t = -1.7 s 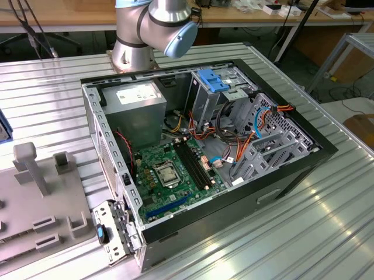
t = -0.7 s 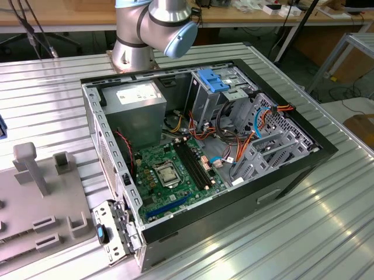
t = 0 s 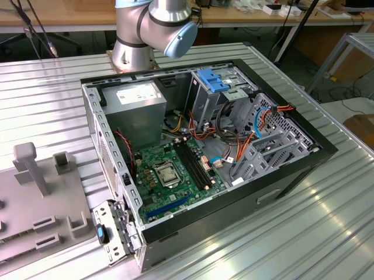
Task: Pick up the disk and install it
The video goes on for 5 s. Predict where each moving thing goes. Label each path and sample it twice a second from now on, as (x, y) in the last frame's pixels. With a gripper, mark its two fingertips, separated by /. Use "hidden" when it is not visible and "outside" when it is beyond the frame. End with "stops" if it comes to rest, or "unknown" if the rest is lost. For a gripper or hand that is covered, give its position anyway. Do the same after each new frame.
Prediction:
hard disk in blue caddy: hidden hidden hidden hidden (12, 54) (32, 53) (47, 52) (78, 50) (105, 47) (126, 47) (141, 49)
gripper: outside outside outside outside outside outside (18, 20)/(19, 31) (59, 18)/(62, 28) (86, 17)/(91, 27) (114, 16)/(119, 25) (125, 18)/(131, 27)

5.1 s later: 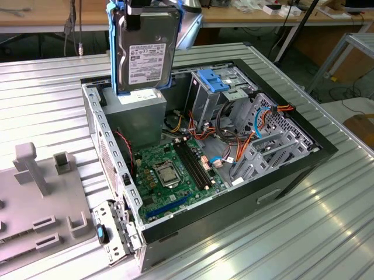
hard disk in blue caddy: (144, 49) (153, 54) (164, 59) (176, 62) (189, 65) (195, 69) (200, 72) (205, 74) (205, 74) (206, 75) (210, 77)
gripper: (127, 19)/(133, 28) (138, 27)/(144, 36) (145, 31)/(152, 41) (156, 34)/(164, 44) (176, 37)/(184, 47) (180, 41)/(189, 51) (189, 45)/(198, 55) (194, 47)/(203, 57) (195, 47)/(203, 57) stops

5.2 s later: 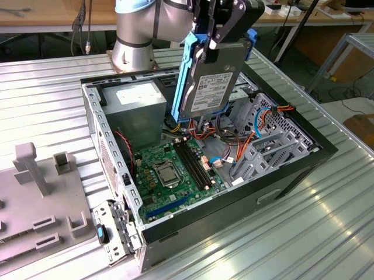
hard disk in blue caddy: (211, 78) (223, 82) (235, 86) (248, 90) (256, 93) (262, 95) (268, 96) (278, 98) (285, 101) (287, 103) (290, 106)
gripper: (202, 51)/(211, 61) (216, 54)/(225, 64) (224, 61)/(234, 71) (239, 65)/(249, 76) (251, 65)/(261, 75) (259, 67)/(270, 77) (267, 70)/(278, 80) (276, 70)/(287, 80) (283, 73)/(295, 83) (287, 77)/(299, 87) (291, 79)/(302, 89)

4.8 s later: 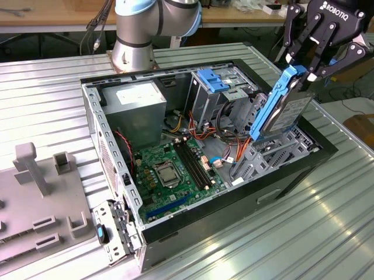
hard disk in blue caddy: (289, 104) (292, 108) (293, 111) (293, 113) (293, 115) (292, 117) (292, 118) (292, 119) (291, 121) (289, 123) (288, 125)
gripper: (290, 77)/(301, 88) (292, 82)/(304, 92) (294, 87)/(306, 97) (294, 88)/(305, 98) (293, 90)/(305, 101) (293, 92)/(304, 102) (294, 93)/(305, 104) (293, 95)/(305, 105) (293, 96)/(304, 107) (292, 97)/(303, 108) (290, 100)/(301, 111)

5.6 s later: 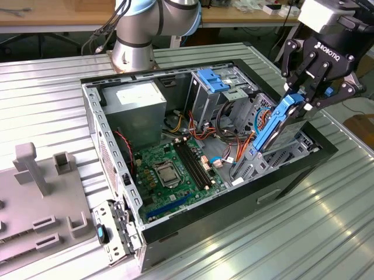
hard disk in blue caddy: (286, 128) (283, 131) (281, 135) (279, 137) (278, 139) (276, 143) (272, 147) (269, 151) (265, 155) (262, 159) (262, 159)
gripper: (288, 104)/(298, 114) (285, 107)/(296, 117) (283, 111)/(293, 121) (281, 114)/(291, 124) (280, 116)/(290, 126) (278, 118)/(288, 128) (277, 121)/(287, 131) (275, 118)/(290, 133) (278, 117)/(293, 132) (281, 116)/(296, 131) (283, 115)/(298, 130)

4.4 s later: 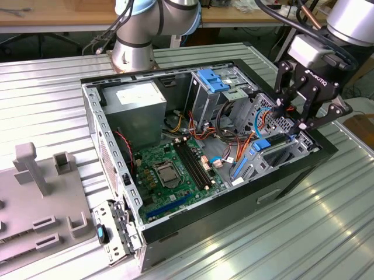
gripper: (281, 116)/(295, 131) (283, 115)/(298, 130) (284, 115)/(298, 130) (290, 123)/(290, 123) (290, 123)/(290, 123) (290, 123)/(290, 123) (293, 121)/(294, 121) (294, 121)/(295, 121) stops

